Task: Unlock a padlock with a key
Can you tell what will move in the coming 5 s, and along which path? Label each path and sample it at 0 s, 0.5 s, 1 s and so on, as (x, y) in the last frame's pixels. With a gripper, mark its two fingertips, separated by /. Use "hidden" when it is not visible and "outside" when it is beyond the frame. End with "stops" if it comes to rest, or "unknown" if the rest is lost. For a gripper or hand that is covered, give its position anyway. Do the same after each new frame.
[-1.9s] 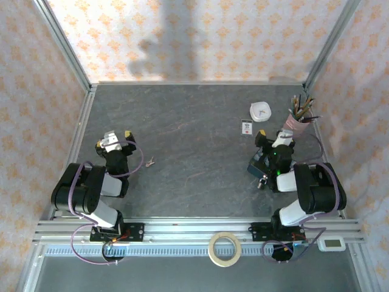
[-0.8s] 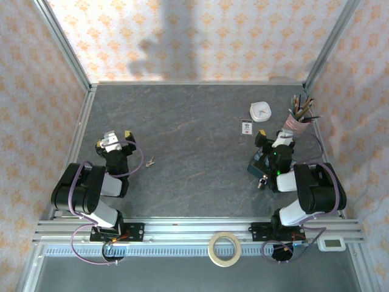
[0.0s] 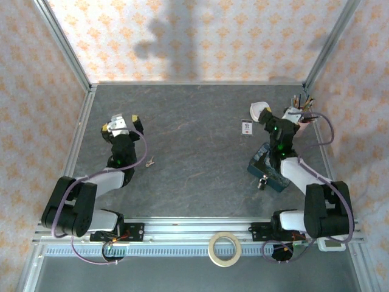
blue painted tin box: (271, 167) (271, 167) (270, 167) (262, 165) (240, 159) (218, 145) (202, 132) (195, 124) stops
small metal padlock: (263, 182) (263, 182) (262, 182) (256, 182) (238, 178) (218, 162) (203, 150) (196, 141) stops
small keys on a ring: (150, 162) (150, 162) (150, 162) (150, 162) (150, 162) (150, 162) (150, 162) (150, 162) (150, 162) (159, 168) (157, 161)
robot's left gripper: (113, 120)/(136, 114) (139, 123)/(157, 118) (148, 129)/(164, 124) (147, 129)/(163, 123) (143, 130)/(158, 124) (136, 132)/(151, 124) (131, 134)/(146, 125) (129, 144)/(145, 134) (139, 147)/(154, 141) (157, 158)/(172, 153) (154, 155)/(171, 148)
robot's right gripper: (266, 111)/(288, 116) (282, 134)/(302, 145) (283, 150)/(303, 162) (269, 154)/(288, 164) (242, 152)/(261, 158) (217, 137)/(234, 141) (200, 118)/(216, 119) (191, 106)/(209, 104) (209, 122)/(228, 121) (210, 127)/(229, 126) (206, 130)/(226, 129)

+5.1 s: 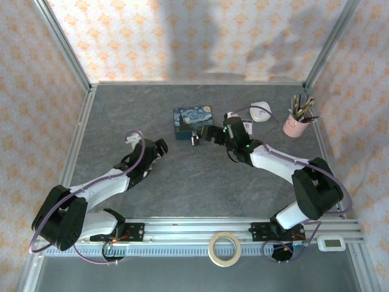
small keys on a ring: (156, 159) (154, 163) (165, 167) (168, 168) hidden hidden hidden (182, 170) (181, 167) (179, 162) (179, 160)
robot's left gripper: (148, 149)/(165, 141) (144, 153)/(161, 147) (164, 160)/(180, 154) (156, 148)/(170, 139) (139, 146)/(152, 135) (137, 148)/(149, 136) (137, 149)/(149, 138) (142, 149)/(153, 139) (161, 157)/(168, 147) (175, 160)/(174, 145) (185, 162)/(179, 148)
robot's right gripper: (204, 132)/(223, 131) (196, 136)/(215, 135) (196, 134)/(215, 133) (181, 146)/(194, 142) (165, 171)/(173, 167) (169, 170)/(174, 168) (169, 171)/(174, 168) (180, 168)/(180, 168) (181, 162)/(181, 162) (173, 154)/(173, 154) (172, 153)/(172, 153)

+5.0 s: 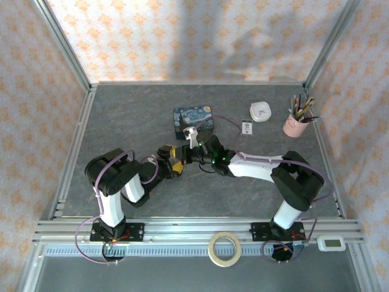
small keys on a ring: (179, 160) (178, 160) (178, 160) (179, 159) (180, 158) (183, 150) (181, 143) (181, 142) (180, 144) (181, 143) (183, 139)
robot's left gripper: (185, 162)/(179, 148) (183, 162)/(178, 148) (184, 159)/(178, 146) (183, 157)/(180, 148) (182, 153)/(182, 153) (185, 146)/(185, 146) (185, 124)/(185, 124) (184, 128)/(184, 128) (184, 129)/(184, 129) (176, 127)/(181, 127) (171, 127)/(175, 124)
robot's right gripper: (172, 153)/(172, 153) (175, 156)/(175, 156) (175, 156)/(175, 156) (177, 155)/(177, 155) (178, 153)/(178, 153) (192, 147)/(202, 143) (189, 146)/(195, 142) (183, 144)/(186, 140) (180, 144)/(180, 142) (180, 144)/(180, 144) (183, 141)/(183, 141)

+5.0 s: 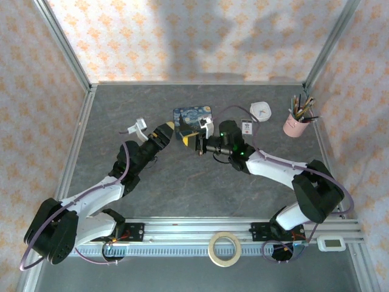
small keys on a ring: (184, 139) (185, 132) (185, 131) (185, 131) (187, 130) (190, 132) (190, 134) (189, 135) (189, 136) (190, 136) (193, 136)
robot's left gripper: (171, 128)/(176, 124) (182, 128)/(184, 124) (184, 128)/(186, 125) (186, 127)/(186, 127) (187, 121)/(187, 121) (190, 123)/(190, 123) (191, 125)/(191, 125) (189, 127)/(189, 127) (188, 127)/(188, 127) (188, 127)/(188, 127) (166, 119)/(171, 117)
robot's right gripper: (183, 140)/(183, 140) (184, 134)/(184, 134) (185, 135)/(185, 135) (183, 136)/(184, 135) (197, 123)/(202, 118) (193, 130)/(195, 127) (189, 134)/(189, 132) (188, 133)/(189, 132) (187, 134)/(188, 132) (187, 134)/(187, 134) (187, 136)/(187, 136)

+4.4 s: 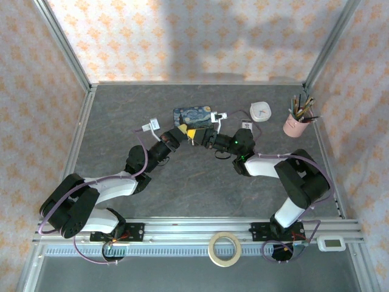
small keys on a ring: (189, 136) (192, 136) (195, 136) (198, 135) (196, 138) (194, 139) (193, 139) (191, 139) (190, 139) (189, 136) (190, 135)
robot's left gripper: (188, 127)/(188, 127) (174, 121)/(178, 120) (175, 134)/(182, 129) (181, 133)/(187, 129) (186, 131)/(190, 125) (189, 135)/(192, 131) (189, 133)/(191, 129) (190, 134)/(191, 131) (191, 134)/(191, 134) (188, 127)/(188, 127) (190, 124)/(190, 124)
robot's right gripper: (187, 135)/(187, 134) (187, 135)/(187, 135) (192, 134)/(192, 134) (199, 135)/(199, 135) (197, 140)/(197, 140) (189, 145)/(189, 145) (190, 140)/(190, 140) (188, 142)/(188, 142) (187, 141)/(187, 141) (197, 129)/(205, 120) (191, 134)/(195, 128)

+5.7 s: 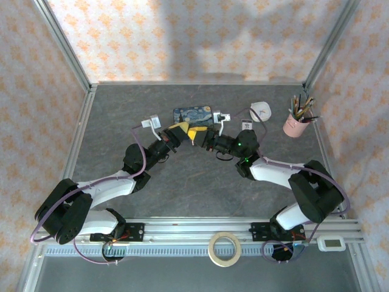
blue painted tin box: (193, 123) (193, 123) (193, 123) (193, 123) (193, 123) (193, 123) (191, 121) (185, 120) stops
small keys on a ring: (190, 136) (190, 137) (188, 141) (193, 135) (212, 135) (216, 140) (218, 141) (218, 145) (202, 151) (202, 143) (201, 143)
robot's left gripper: (189, 125)/(189, 125) (188, 125)/(188, 125) (183, 124)/(186, 126) (168, 129)/(175, 125) (189, 141)/(200, 137) (196, 138)/(204, 135) (202, 135)/(203, 134) (198, 134)/(199, 134) stops
robot's right gripper: (188, 135)/(189, 132) (187, 135)/(187, 134) (188, 134)/(188, 134) (195, 133)/(195, 133) (213, 134)/(213, 134) (217, 138)/(217, 138) (219, 138)/(219, 138) (218, 142)/(218, 142) (203, 152)/(203, 152) (202, 143)/(202, 143) (201, 143)/(201, 143)

